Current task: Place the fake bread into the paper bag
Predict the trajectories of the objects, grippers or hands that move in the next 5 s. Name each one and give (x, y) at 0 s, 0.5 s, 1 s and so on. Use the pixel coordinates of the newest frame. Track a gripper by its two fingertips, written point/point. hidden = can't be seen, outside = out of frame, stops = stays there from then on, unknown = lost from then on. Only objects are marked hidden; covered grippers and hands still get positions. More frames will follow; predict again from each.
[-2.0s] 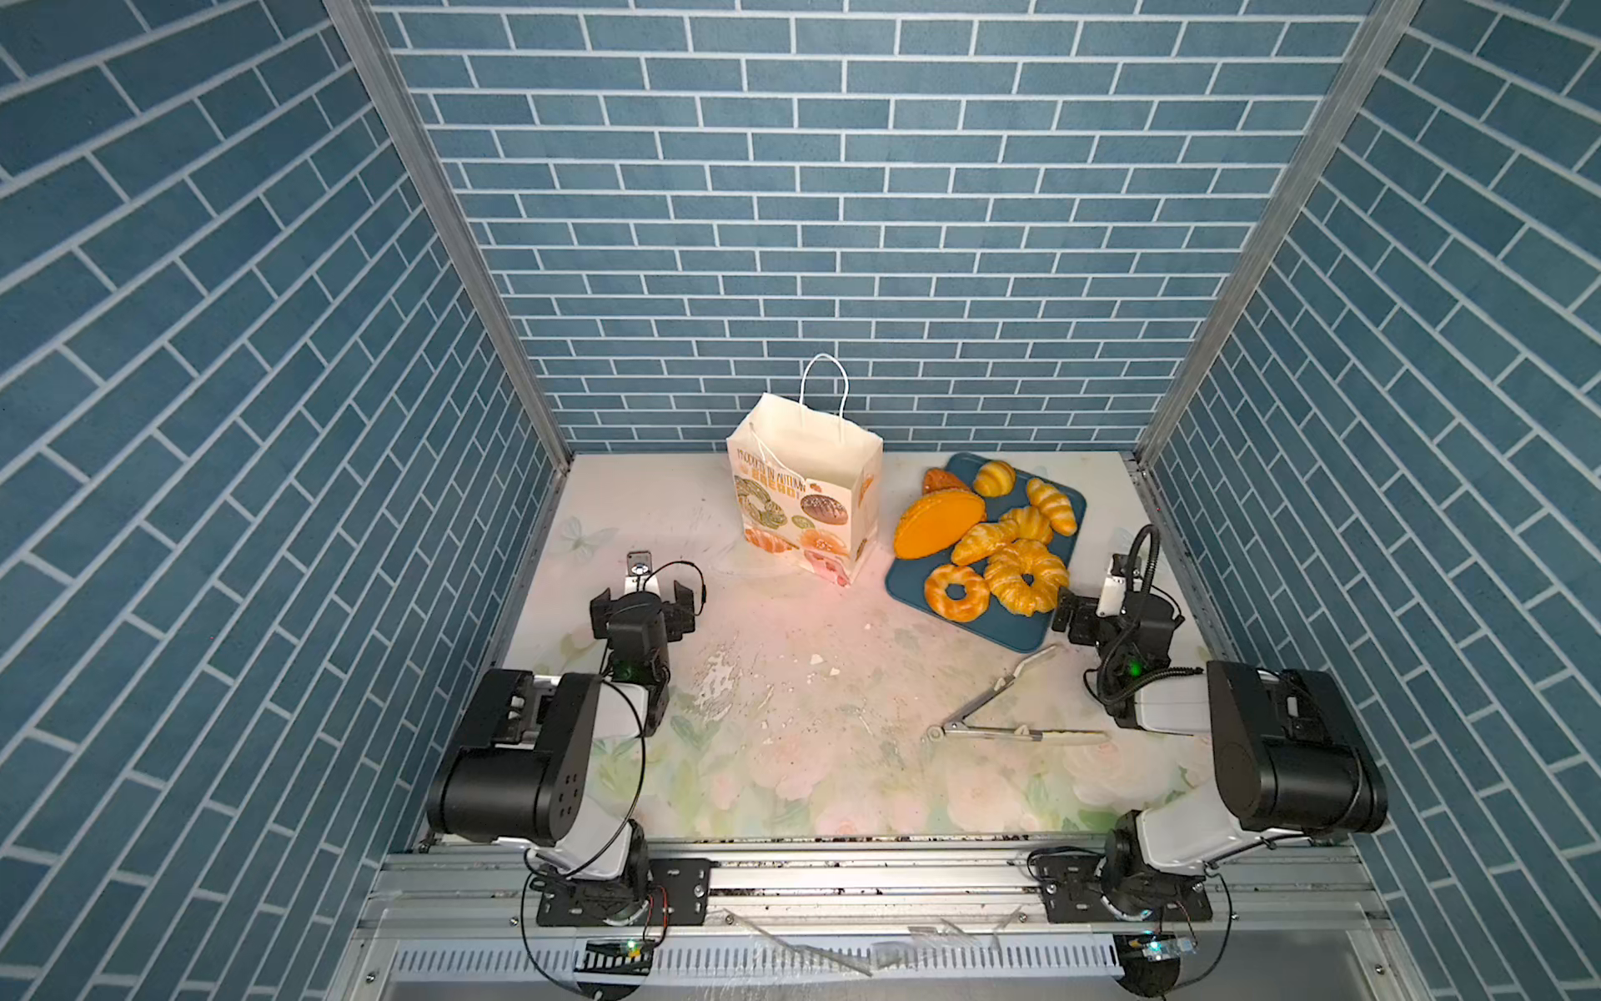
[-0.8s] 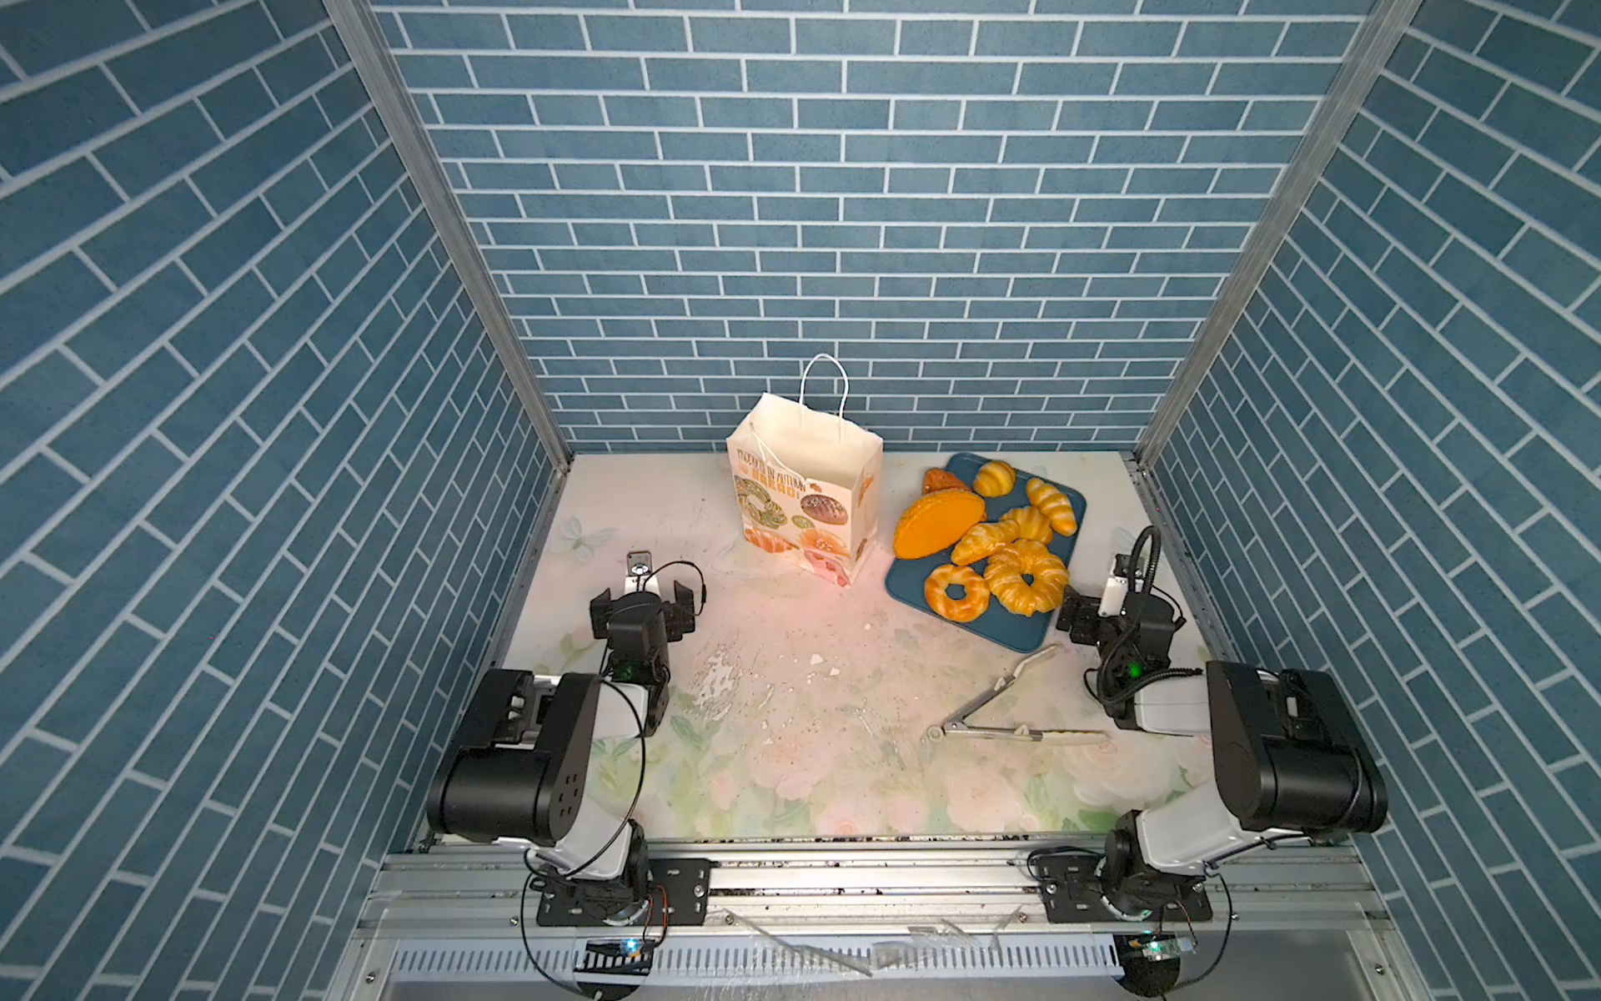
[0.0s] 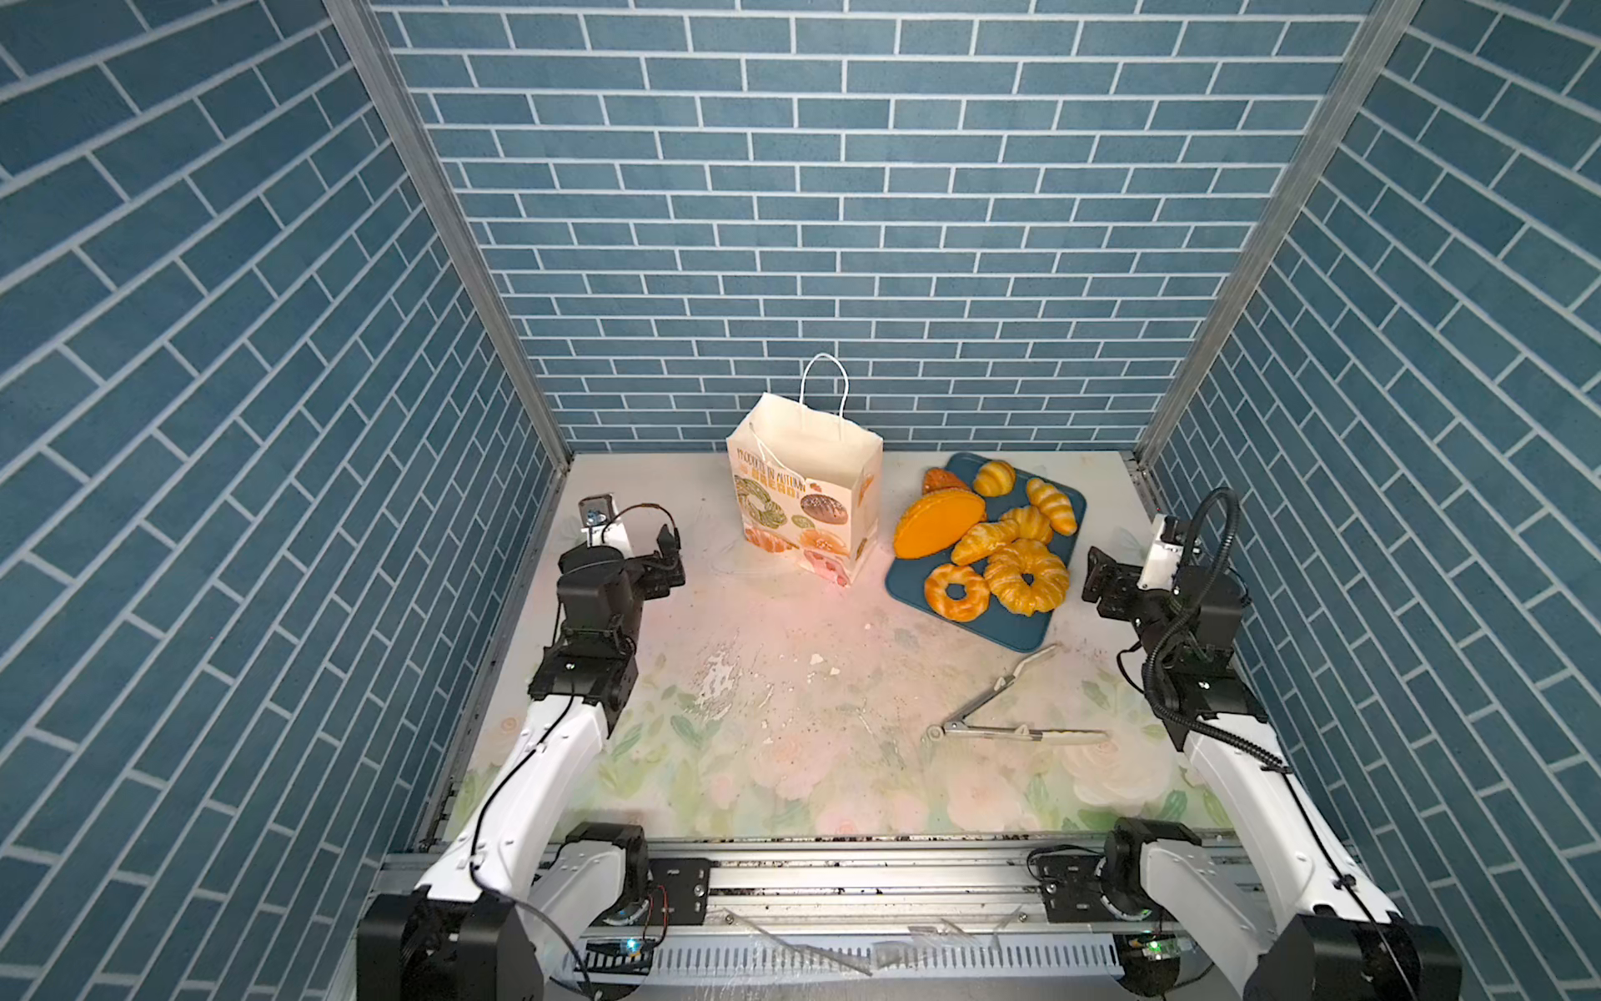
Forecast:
printed paper bag: (805, 488) (805, 488) (805, 488) (805, 488) (807, 492) (806, 532) (815, 555) (844, 561) (883, 579) (866, 566) (849, 568)
robot's left gripper: (601, 539)/(667, 530) (693, 502)/(750, 500) (763, 461)/(804, 451) (783, 461)/(795, 456) (791, 465)/(792, 464) (787, 468)/(788, 468) (808, 497)/(808, 497) (846, 501)/(846, 501) (822, 511)/(822, 512) (791, 526)/(792, 526) (771, 523)/(772, 523)
robot's right gripper: (1091, 551)/(1147, 561) (1014, 552)/(1060, 548) (975, 575)/(1019, 563) (985, 578)/(1032, 565) (995, 584)/(1042, 571) (990, 588)/(1036, 574) (977, 579)/(1022, 565) (978, 575)/(1025, 561) (994, 561)/(1043, 549) (991, 562)/(1041, 550) (981, 566)/(1030, 554)

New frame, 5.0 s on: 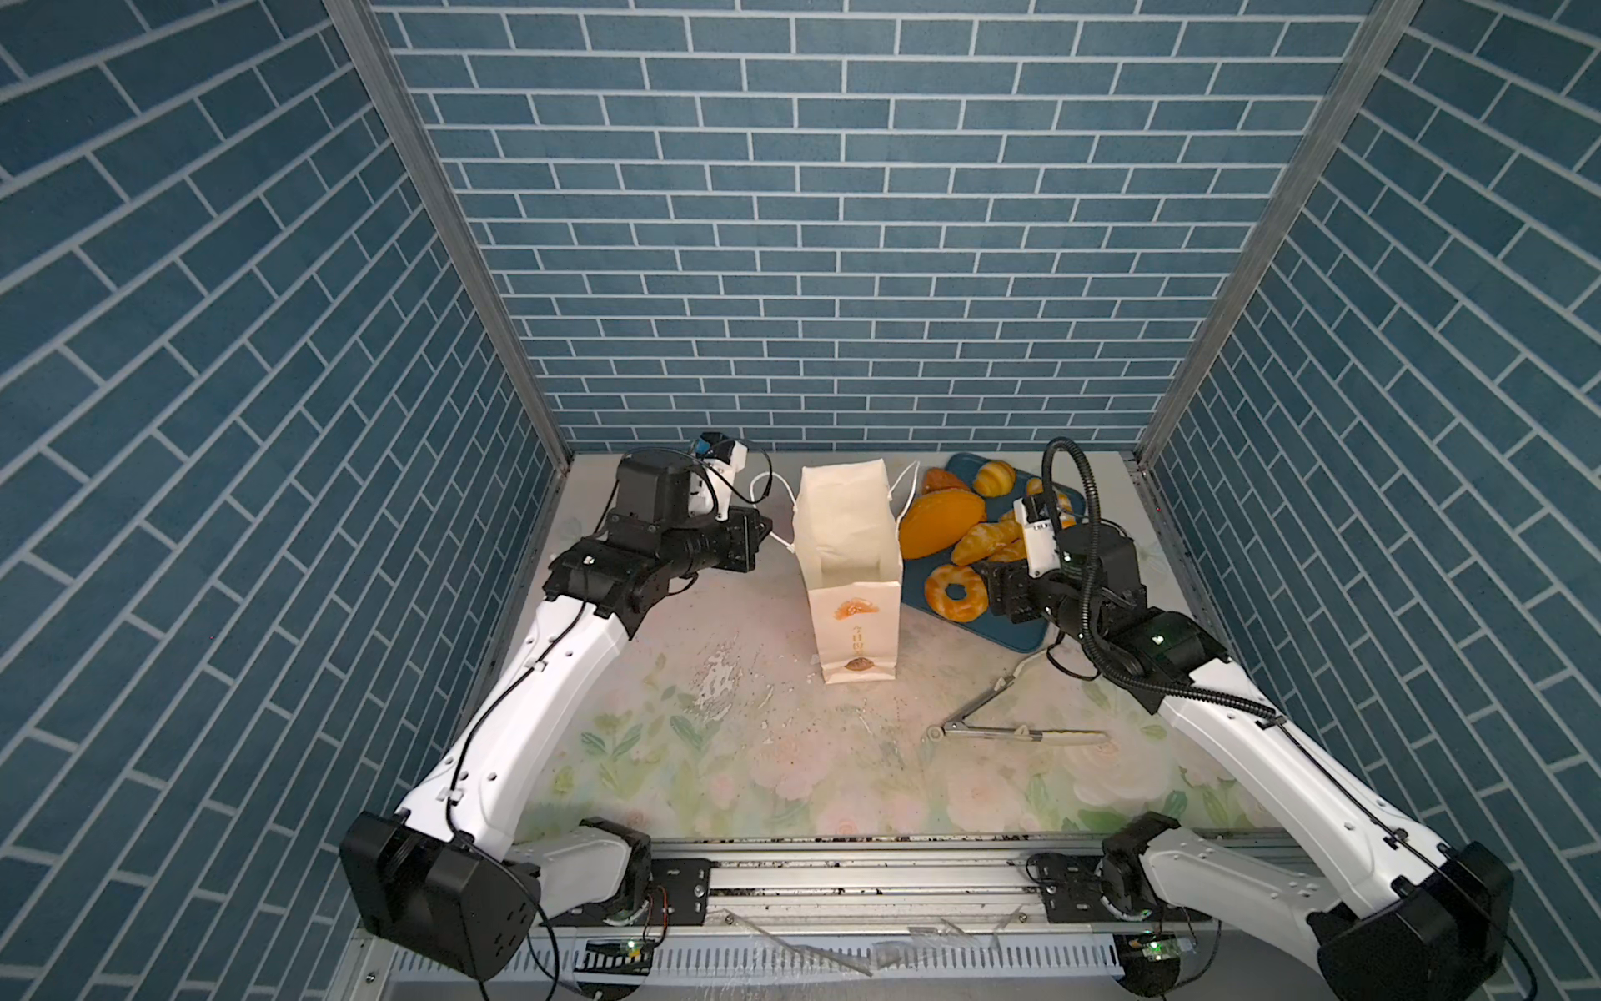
printed paper bag: (848, 568) (826, 568) (814, 566) stops
robot's left gripper: (769, 522)/(771, 523) (746, 521)/(747, 521) (741, 514)/(742, 514) (721, 510)/(757, 511) (673, 484)/(719, 481) (654, 503)/(702, 495) stops
robot's right gripper: (980, 566)/(1029, 555) (978, 564)/(1026, 554) (975, 566)/(1023, 556) (996, 548)/(1048, 553) (1023, 567)/(1070, 595) (1016, 642)/(1054, 693) (988, 667)/(1022, 723) (971, 682)/(1004, 737) (974, 696)/(1006, 747) (990, 705)/(1015, 740) (1021, 704)/(1052, 726)

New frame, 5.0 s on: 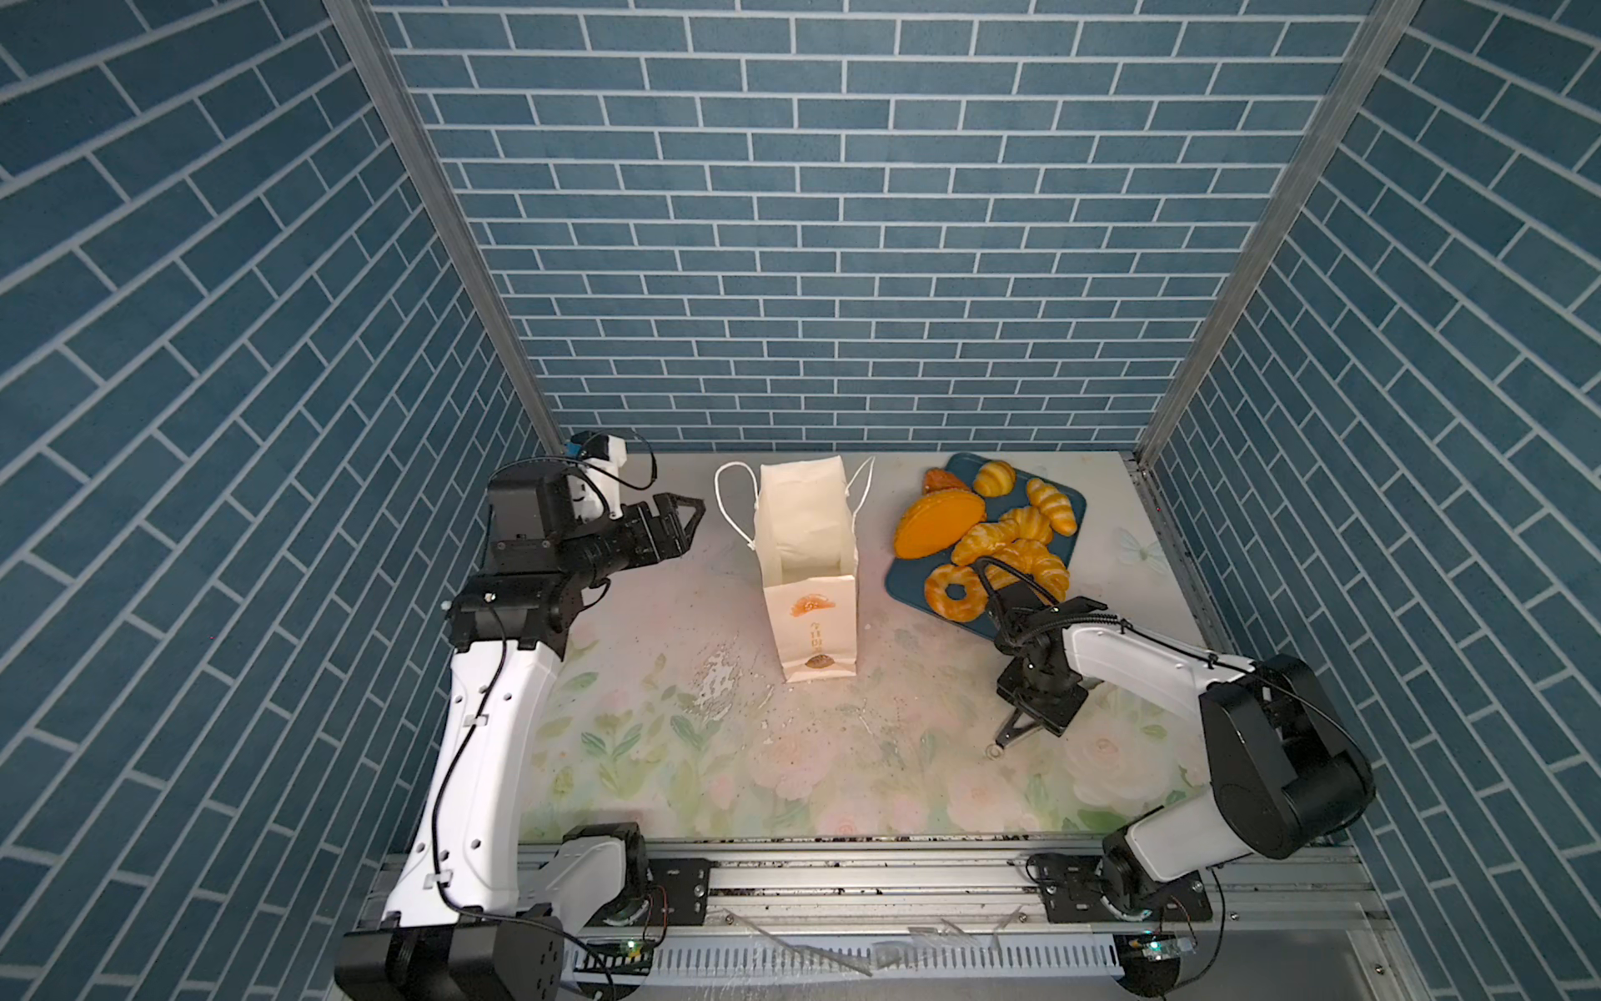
metal tongs: (1048, 693) (1066, 679) (1071, 676) (1071, 676) (1071, 676) (1071, 676) (1079, 668) (1104, 617) (1093, 573) (1027, 530) (978, 508)
robot's right gripper: (1021, 704)/(1052, 726) (1041, 697)/(1083, 712) (1045, 671)/(1098, 701) (1046, 683)/(1092, 722) (1040, 690)/(1083, 724) (1040, 693)/(1082, 723) (1058, 694)/(1090, 713) (1089, 644)/(1127, 655) (1102, 595)/(1144, 603) (1018, 546)/(1054, 548) (959, 508)/(993, 508)

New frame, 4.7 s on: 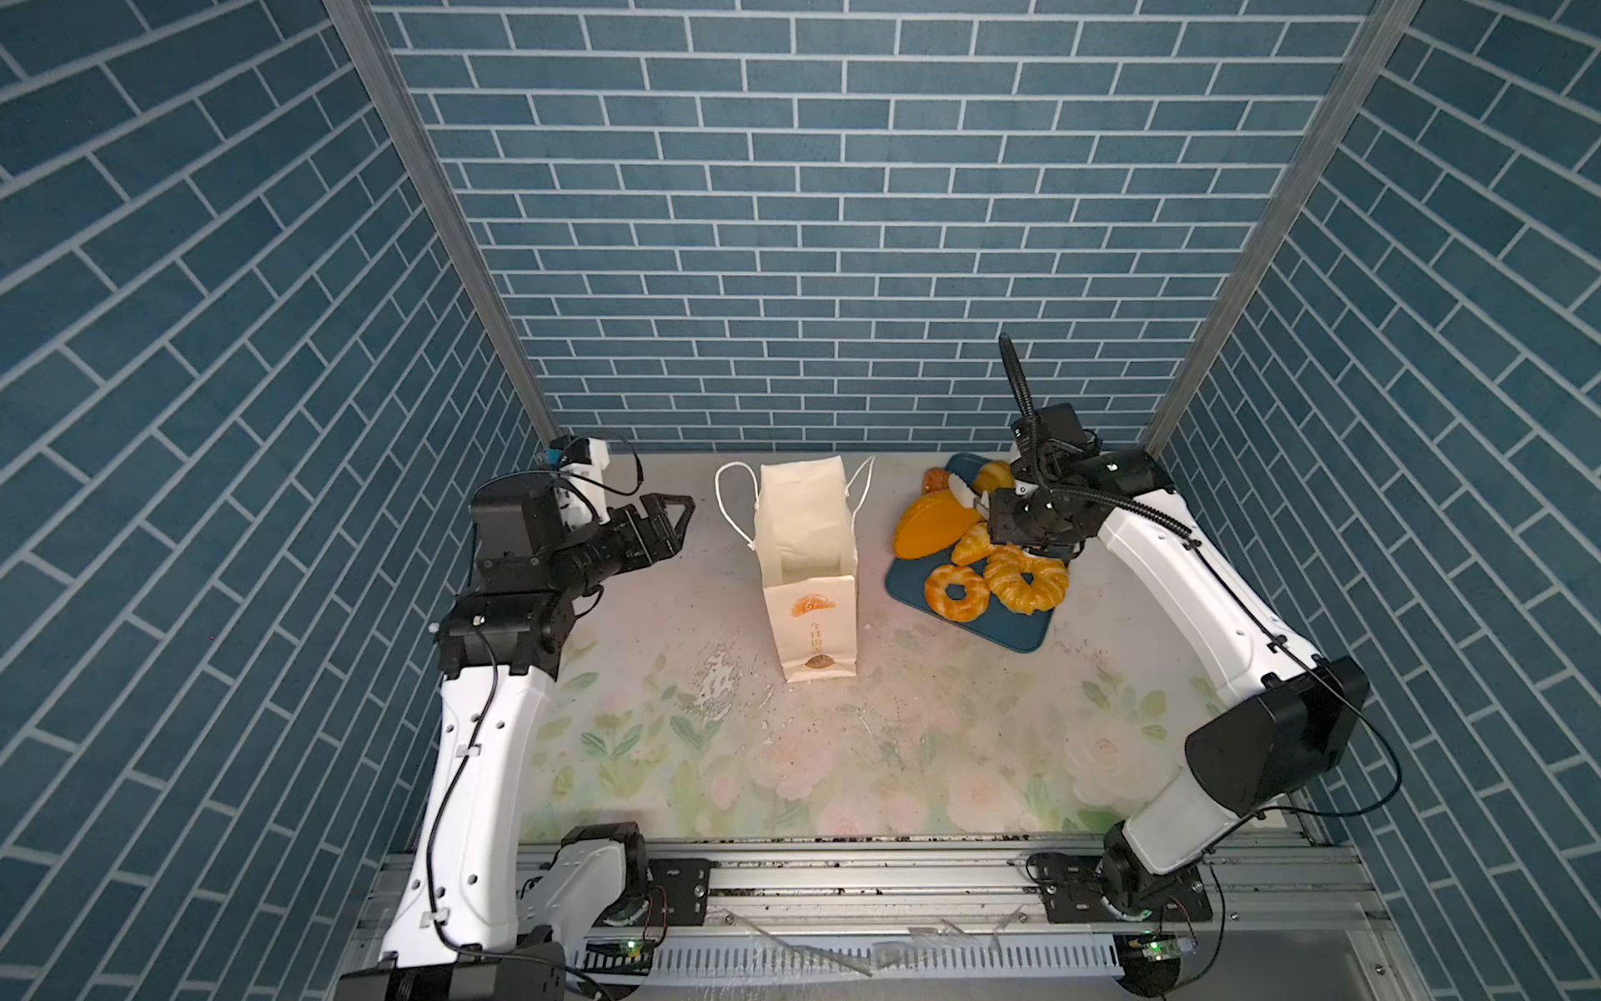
metal tongs: (991, 513) (967, 504) (944, 494) (954, 523) (970, 557) (977, 566) (975, 547) (966, 527) (957, 526) (951, 537) (946, 542)
robot's right gripper: (990, 528)/(1025, 529) (934, 501)/(968, 500) (922, 506)/(949, 500) (938, 555)/(962, 545) (971, 580)/(996, 570) (987, 595)/(1014, 586) (978, 571)/(1007, 563) (961, 537)/(995, 532) (953, 553)/(986, 556) (941, 558)/(973, 564) (932, 565)/(964, 572)

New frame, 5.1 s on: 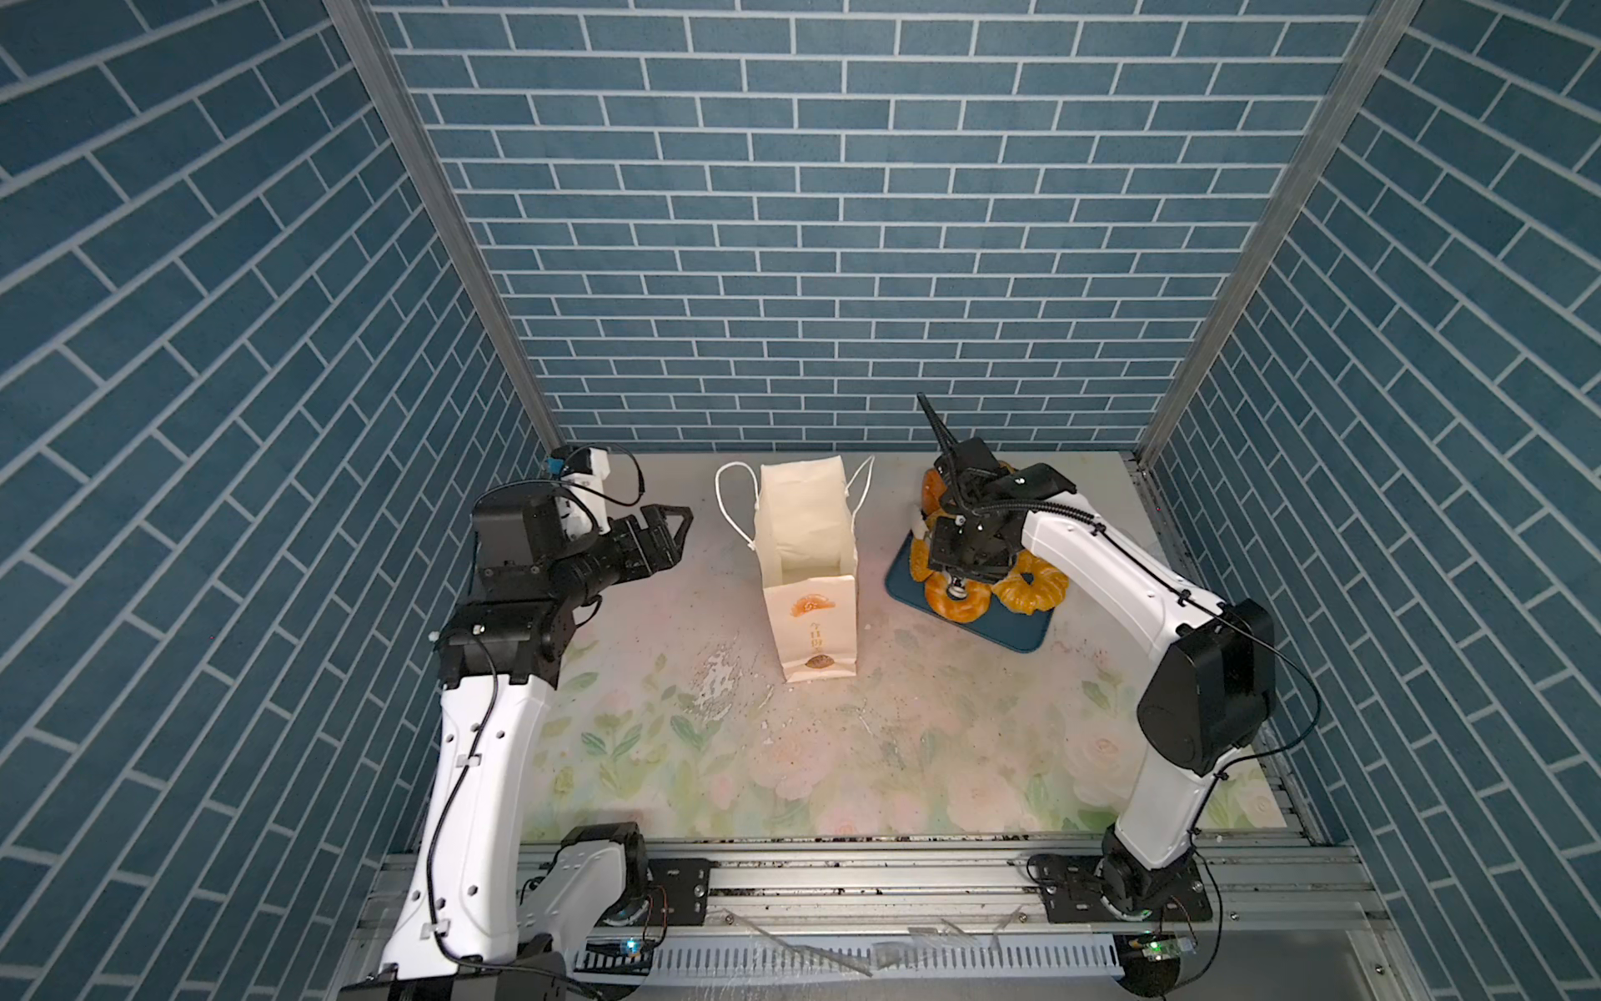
metal tongs: (946, 543) (953, 545) (955, 547) (960, 553) (965, 556) (968, 556) (982, 536) (980, 458) (942, 462) (896, 493) (850, 523)
large oval orange bread: (936, 543) (936, 545) (934, 551) (935, 558) (936, 561) (936, 563) (945, 535) (932, 436) (893, 442) (849, 481) (805, 521)
robot's left gripper: (640, 524)/(689, 513) (639, 524)/(689, 513) (640, 526)/(689, 515) (642, 527)/(690, 515) (644, 527)/(692, 515) (647, 524)/(694, 512) (650, 514)/(696, 502) (682, 507)/(724, 500) (694, 505)/(727, 497) (708, 500)/(728, 495) (716, 498)/(724, 496)
robot's right gripper: (933, 565)/(964, 573) (944, 575)/(966, 579) (945, 573)/(965, 576) (957, 576)/(975, 579) (959, 579)/(977, 580) (965, 579)/(982, 580) (981, 565)/(999, 566) (998, 490)/(1017, 488) (917, 449)/(935, 440) (873, 539)/(889, 528) (880, 552)/(897, 540)

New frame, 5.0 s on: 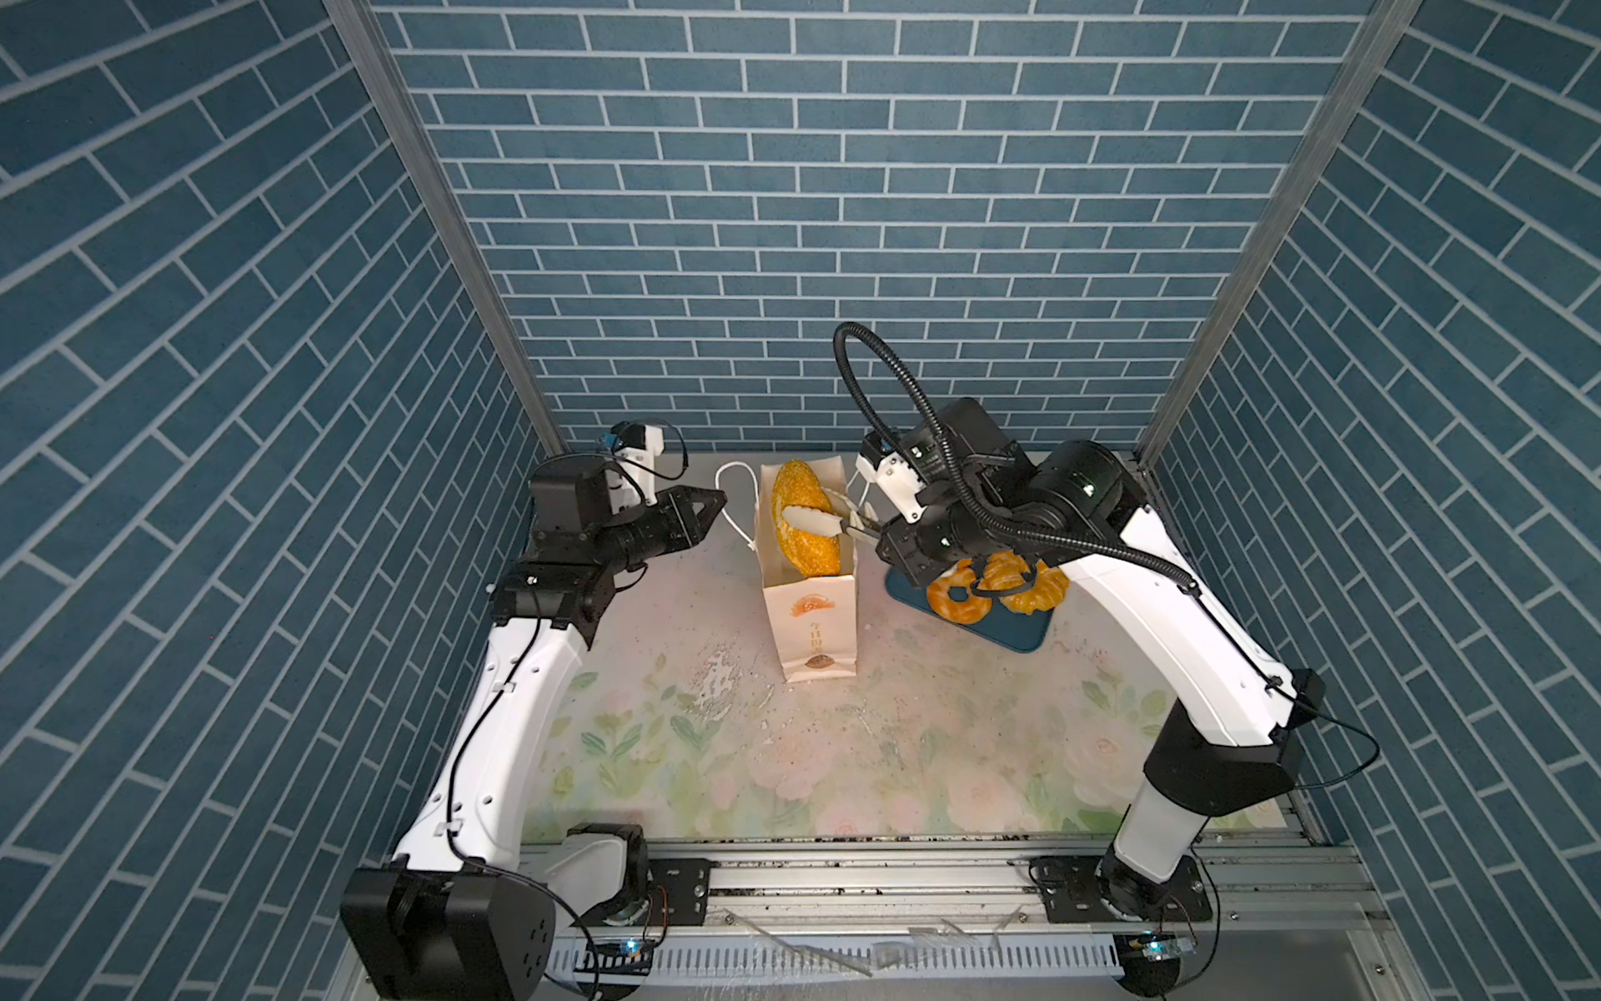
printed paper bag: (808, 566) (784, 564) (760, 563) stops
metal tongs: (850, 523) (852, 494) (853, 465) (972, 438) (1011, 550) (997, 546) (993, 550) (993, 555) (1006, 553) (1022, 539) (1018, 500)
large oval orange bread: (805, 521) (789, 553) (773, 586) stops
golden croissant: (981, 543) (981, 543) (981, 543) (981, 543) (981, 543) (980, 543) (979, 541) (980, 541) (986, 541) (997, 524) (978, 460)
robot's left gripper: (716, 498)/(724, 496) (718, 499)/(730, 496) (720, 500)/(729, 497) (676, 498)/(710, 493) (657, 508)/(702, 502) stops
robot's right gripper: (880, 552)/(897, 540) (867, 543)/(893, 523) (882, 506)/(905, 489) (995, 474)/(1024, 467) (1011, 570)/(1039, 572) (989, 564)/(1018, 570) (975, 568)/(1004, 575) (984, 573)/(1003, 578) (995, 571)/(1013, 575) (1016, 563)/(1032, 567) (1016, 525)/(1033, 526)

